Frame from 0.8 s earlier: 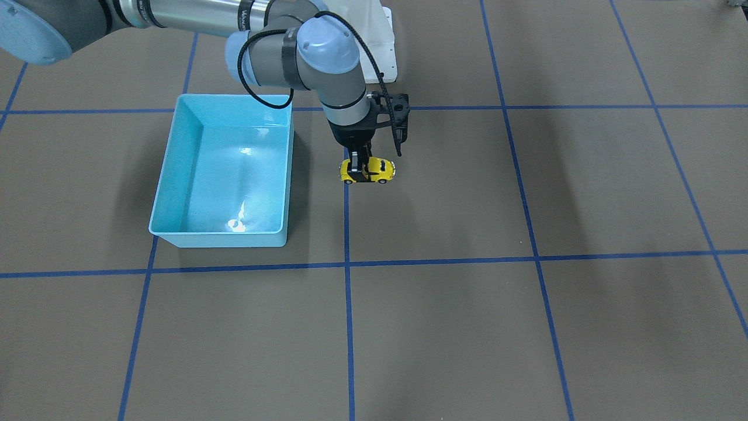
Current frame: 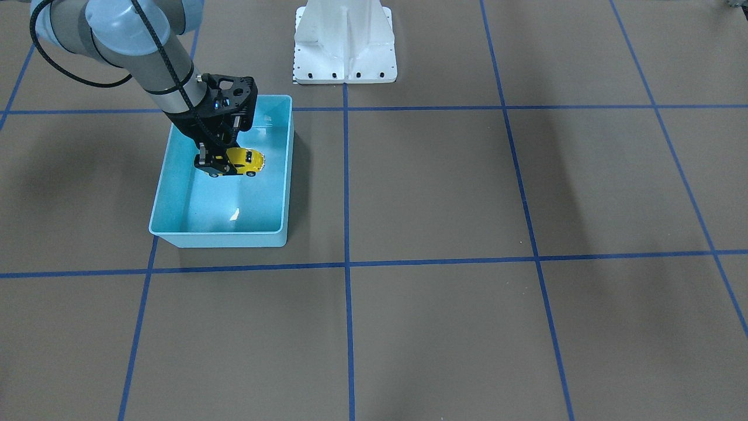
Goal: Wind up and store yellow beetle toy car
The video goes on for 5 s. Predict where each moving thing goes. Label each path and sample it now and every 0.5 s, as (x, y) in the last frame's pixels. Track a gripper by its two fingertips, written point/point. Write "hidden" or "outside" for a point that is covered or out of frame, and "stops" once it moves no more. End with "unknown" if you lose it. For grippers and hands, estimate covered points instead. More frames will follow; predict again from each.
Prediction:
yellow beetle toy car: (236, 161) (239, 171) (242, 180) stops
robot's right gripper: (238, 154)/(234, 174) (245, 168)/(243, 185) (244, 164)/(241, 188) (245, 151)/(232, 188) (163, 188)/(111, 217) (7, 228)/outside outside outside outside outside outside

